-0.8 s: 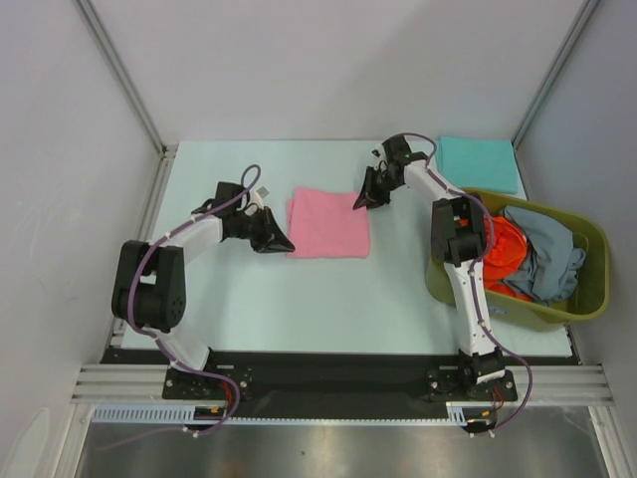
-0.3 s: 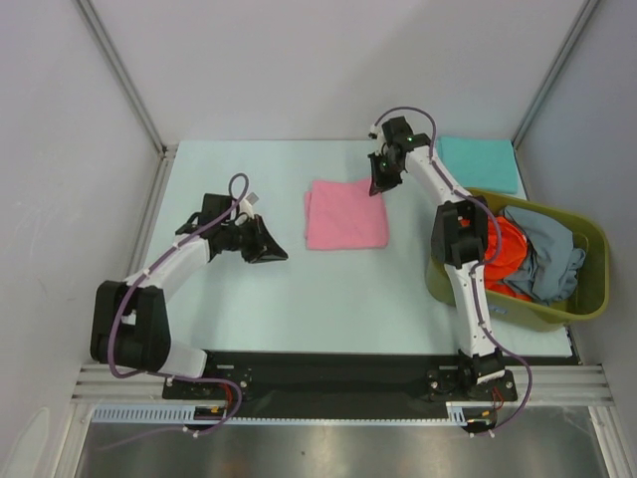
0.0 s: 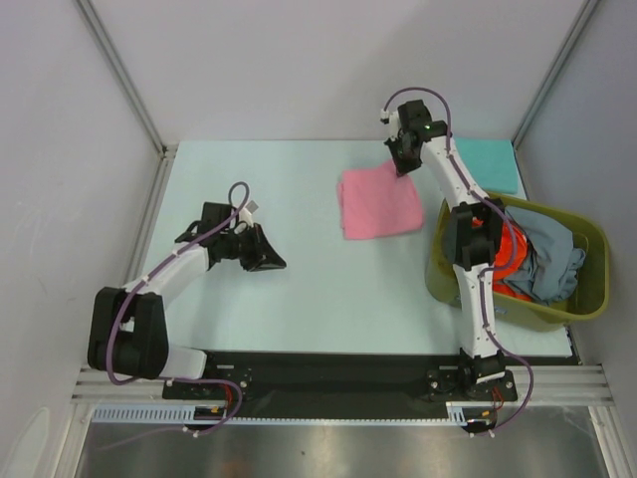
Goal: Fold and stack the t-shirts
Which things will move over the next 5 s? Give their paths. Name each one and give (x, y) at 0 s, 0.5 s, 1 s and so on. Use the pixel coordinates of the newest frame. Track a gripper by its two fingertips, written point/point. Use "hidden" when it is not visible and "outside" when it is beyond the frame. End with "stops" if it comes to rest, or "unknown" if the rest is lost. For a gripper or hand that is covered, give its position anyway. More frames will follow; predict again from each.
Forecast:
folded pink t-shirt: (380, 202) (427, 170) (460, 154) (463, 149) (466, 152) (469, 158) (474, 161) (478, 162) stops
robot's left gripper: (284, 265)/(285, 264) (284, 286)/(284, 285) (284, 276)/(287, 275) (284, 276)/(287, 275) (284, 276)/(286, 274) (283, 277)/(286, 275) (281, 277)/(284, 275) (279, 273)/(283, 271) (279, 260)/(284, 257) (274, 247)/(294, 238) (261, 259)/(284, 255)
robot's right gripper: (402, 173)/(402, 173) (442, 134)/(442, 134) (470, 121)/(470, 121) (472, 117)/(472, 117) (475, 113)/(475, 113) (479, 128)/(479, 128) (491, 132)/(491, 132) (498, 140)/(513, 136) (464, 100)/(496, 91) (343, 152)/(377, 146) (352, 268)/(381, 274)

